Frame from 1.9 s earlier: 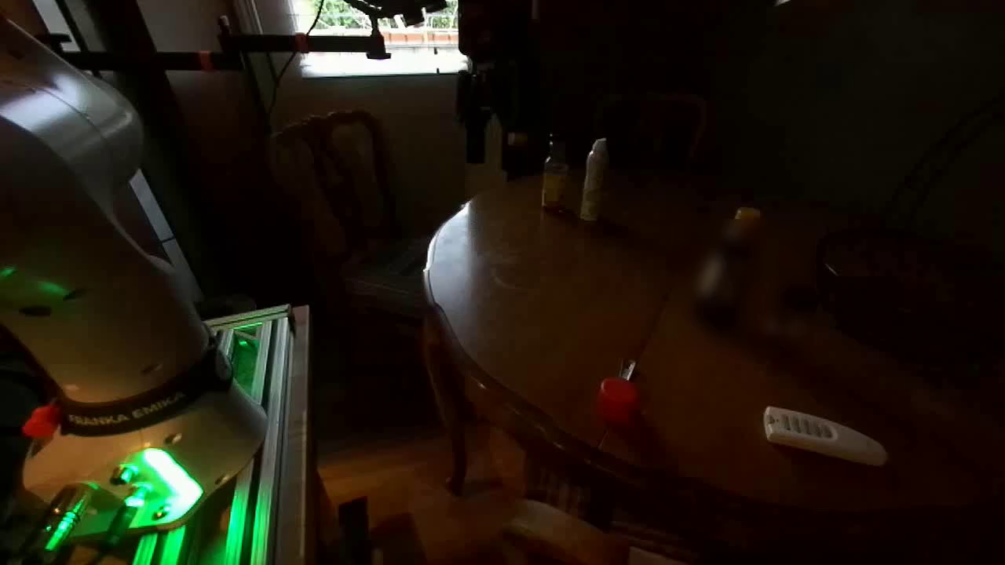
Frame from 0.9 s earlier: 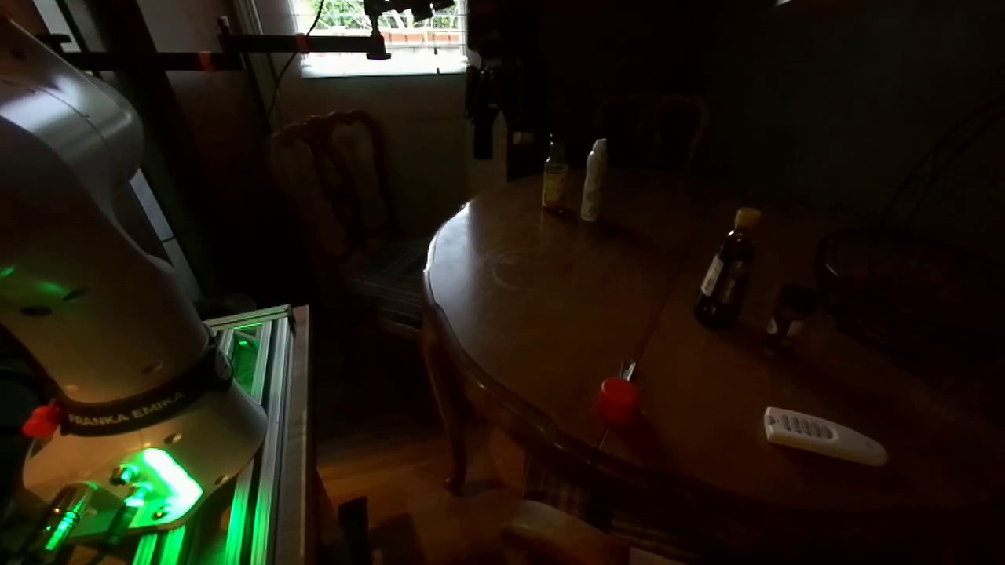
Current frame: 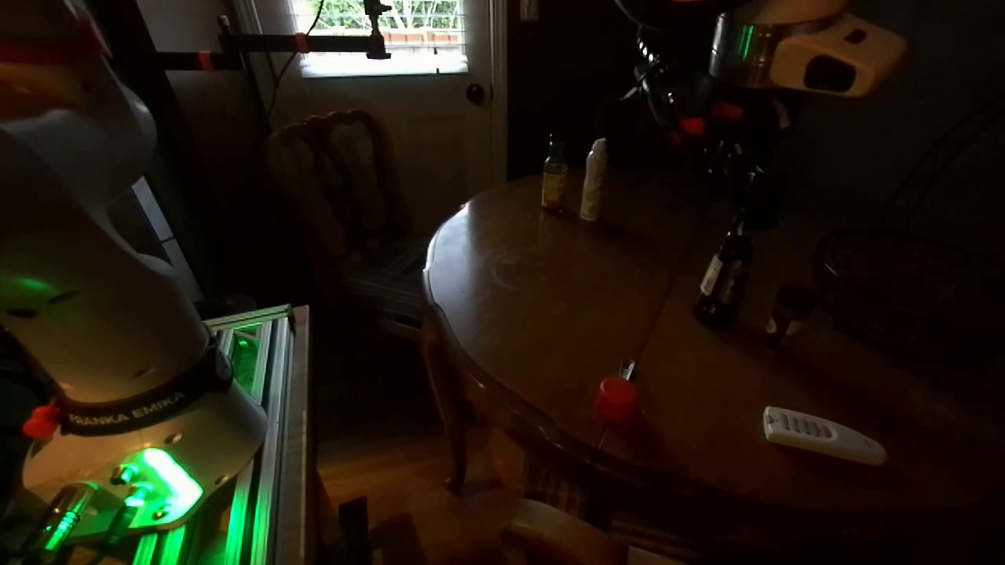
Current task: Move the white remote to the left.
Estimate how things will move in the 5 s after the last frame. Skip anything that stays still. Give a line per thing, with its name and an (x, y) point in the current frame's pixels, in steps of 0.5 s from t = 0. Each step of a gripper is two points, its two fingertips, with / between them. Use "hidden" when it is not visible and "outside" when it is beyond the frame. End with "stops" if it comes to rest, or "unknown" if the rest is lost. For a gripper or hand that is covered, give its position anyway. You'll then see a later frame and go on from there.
gripper: (738, 245)/(715, 199) (746, 249)/(722, 202) (791, 337)/(767, 281) (804, 376)/(782, 319) (810, 400)/(787, 342) (819, 420)/(797, 360) (820, 421)/(797, 361) (813, 429)/(791, 370) (807, 432)/(786, 376) (821, 444)/(797, 389) (821, 454)/(803, 413)

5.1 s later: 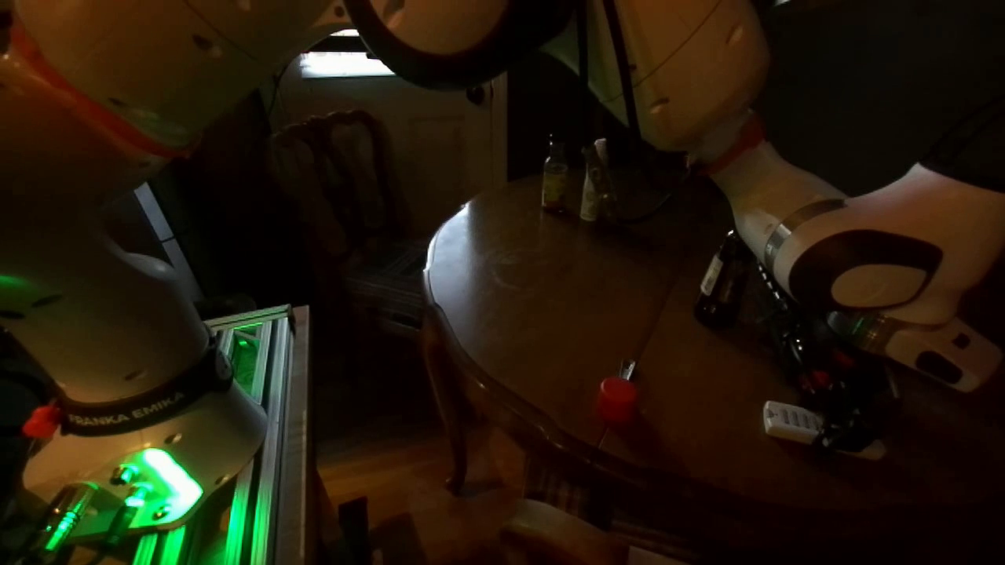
white remote: (821, 430) (807, 427) (747, 417) (684, 407) (652, 397) (616, 374) (570, 323) (534, 298) (511, 283) (499, 282) (490, 286)
gripper: (820, 452)/(804, 415) (810, 450)/(796, 418) (770, 447)/(742, 414) (708, 428)/(672, 402) (653, 399)/(616, 380) (652, 393)/(615, 376) (590, 324)/(557, 319) (548, 302)/(518, 303) (525, 284)/(500, 290) (493, 273)/(474, 282) (492, 273)/(480, 284)

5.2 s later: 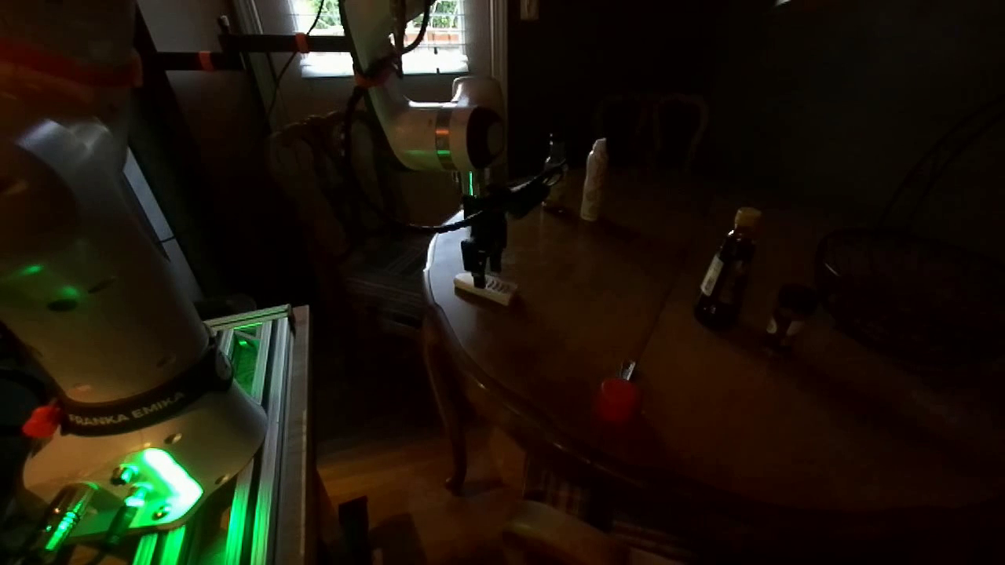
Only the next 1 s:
gripper: (496, 270)/(482, 285) (511, 245)/(484, 260) (542, 215)/(496, 222)

